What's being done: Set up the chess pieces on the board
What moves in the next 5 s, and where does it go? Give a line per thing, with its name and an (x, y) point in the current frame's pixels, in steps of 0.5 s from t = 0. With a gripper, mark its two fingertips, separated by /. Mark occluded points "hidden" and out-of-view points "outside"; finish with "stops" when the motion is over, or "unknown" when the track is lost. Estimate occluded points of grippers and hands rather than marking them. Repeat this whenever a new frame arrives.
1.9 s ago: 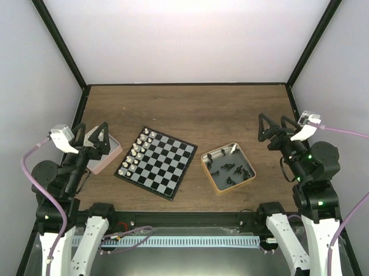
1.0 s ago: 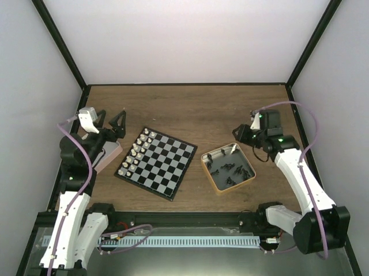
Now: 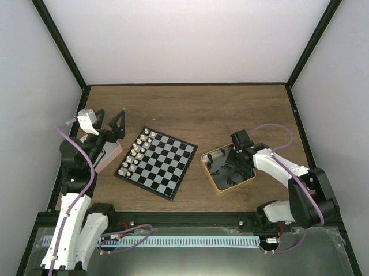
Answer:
tall black chess piece: (231, 166) (231, 167) (230, 168) (223, 149) (211, 131) (201, 128) (198, 129) (194, 129) (189, 134) (187, 139) (186, 141)
robot's left gripper: (105, 110)/(125, 112) (105, 110)/(125, 112) (108, 110)/(127, 111) (151, 120)/(163, 122) (184, 130)/(193, 135) (195, 129)/(200, 130) (197, 130)/(200, 131) (195, 130)/(196, 131) (188, 136)/(190, 139) (185, 141)/(187, 145) (185, 142)/(186, 146)
robot's right gripper: (231, 163)/(234, 165) (231, 164)/(234, 165) (232, 161)/(233, 162) (223, 140)/(224, 141) (212, 123)/(213, 123) (198, 124)/(198, 124) (197, 123)/(197, 124) (195, 121)/(197, 122) (190, 117)/(198, 114) (187, 137)/(192, 134) (186, 140)/(189, 138)

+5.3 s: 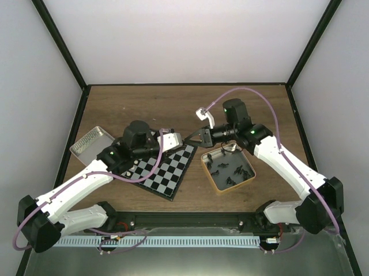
tall black chess piece: (185, 141) (186, 138) (178, 154) hidden hidden hidden (181, 166) stops
robot's left gripper: (184, 143)/(185, 147) (173, 127)/(182, 143) (131, 109)/(153, 118) (120, 114)/(145, 120) (119, 113)/(144, 119) (119, 113)/(144, 119) (119, 113)/(145, 119) (121, 113)/(148, 120) (123, 113)/(149, 121) stops
robot's right gripper: (185, 141)/(186, 141) (187, 137)/(188, 136) (178, 149)/(179, 149) (180, 157)/(182, 157) (180, 162)/(182, 161) (179, 164)/(182, 162) (182, 151)/(190, 149) (219, 147)/(226, 149) (218, 158)/(225, 160) (221, 162)/(228, 164) (219, 165)/(225, 166)

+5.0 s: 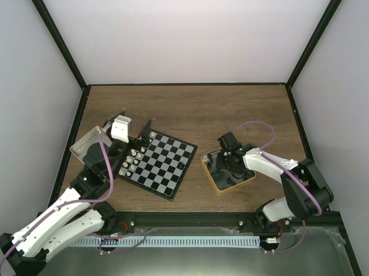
black pawn: (221, 166) (221, 166) (220, 165) (211, 148) (194, 140) (187, 136) (184, 135) hidden hidden hidden hidden
black pawn: hidden hidden hidden (213, 144) (197, 138) (190, 135) (187, 133) (193, 133) (199, 132) (205, 132) (207, 131)
robot's left gripper: (126, 112)/(151, 121) (126, 112)/(152, 121) (126, 112)/(152, 121) (151, 118)/(171, 128) (172, 134)/(184, 138) (182, 136)/(188, 138) (183, 136)/(188, 137) (184, 137)/(185, 137) (169, 151)/(170, 151) (158, 183)/(160, 183) (161, 189)/(162, 189)
robot's right gripper: (219, 165)/(225, 166) (222, 164)/(226, 164) (224, 163)/(225, 163) (216, 140)/(217, 141) (196, 134)/(196, 135) (187, 132)/(187, 133) (186, 131)/(186, 132) (186, 132)/(186, 133) (197, 125)/(198, 126) (206, 129)/(206, 129) (209, 127)/(209, 128)

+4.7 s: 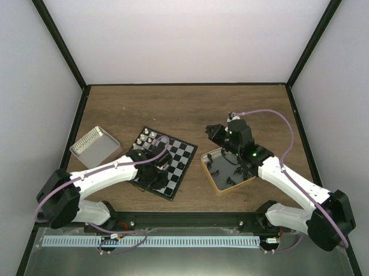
black pawn: (206, 132) (208, 131) (209, 133) (201, 132) (183, 138) hidden hidden hidden hidden hidden hidden
robot's left gripper: (161, 187)/(162, 187) (160, 190)/(161, 190) (158, 189)/(164, 190) (158, 165)/(169, 166) (151, 137)/(161, 136) (129, 117)/(141, 115) (119, 119)/(132, 117) (106, 122)/(121, 120) stops
robot's right gripper: (207, 128)/(208, 128) (209, 127)/(210, 128) (210, 129)/(211, 130) (202, 129)/(203, 129) (180, 134)/(181, 134) (163, 155)/(164, 154) (164, 168)/(164, 168) (163, 178)/(164, 177) stops

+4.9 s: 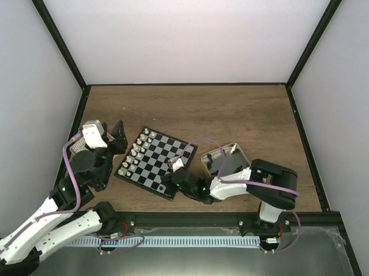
black chess piece: (210, 157) (210, 157) (210, 157) (210, 157) (210, 157) (213, 155) (212, 147) (195, 144) (187, 143) (186, 135) (185, 127)
robot's left gripper: (107, 123)/(123, 121) (109, 123)/(125, 122) (128, 126)/(152, 128) (159, 133)/(180, 140) (158, 131)/(179, 137) (158, 131)/(179, 137) (164, 133)/(182, 136) (181, 136)/(191, 135) (187, 141)/(189, 140) (186, 135)/(188, 134) (184, 122)/(184, 121)
robot's right gripper: (161, 178)/(166, 176) (171, 161)/(178, 160) (212, 140)/(219, 142) (212, 156)/(219, 157) (210, 159)/(214, 160) (213, 158)/(215, 159) (212, 149)/(213, 149) (191, 147)/(192, 146) (186, 145)/(186, 144) (183, 144)/(188, 140) (186, 131)/(186, 130)

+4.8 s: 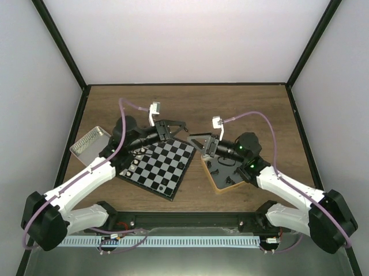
black chess piece: (185, 128) (184, 126) (184, 123) (185, 128) (189, 145) hidden hidden hidden hidden (175, 178) (175, 178)
robot's left gripper: (185, 125)/(186, 124) (183, 121)/(183, 120) (183, 119)/(183, 118) (179, 123)/(182, 120) (149, 125)/(166, 121) (118, 115)/(143, 113) (101, 116)/(127, 112) (94, 118)/(120, 112) stops
robot's right gripper: (188, 139)/(189, 137) (186, 126)/(185, 127) (184, 125)/(184, 126) (184, 127)/(184, 127) (191, 155)/(192, 155) (179, 173)/(180, 173) (177, 175)/(178, 175) (177, 177)/(178, 177) (174, 178)/(179, 176) (173, 177)/(177, 175) (171, 176)/(177, 173)

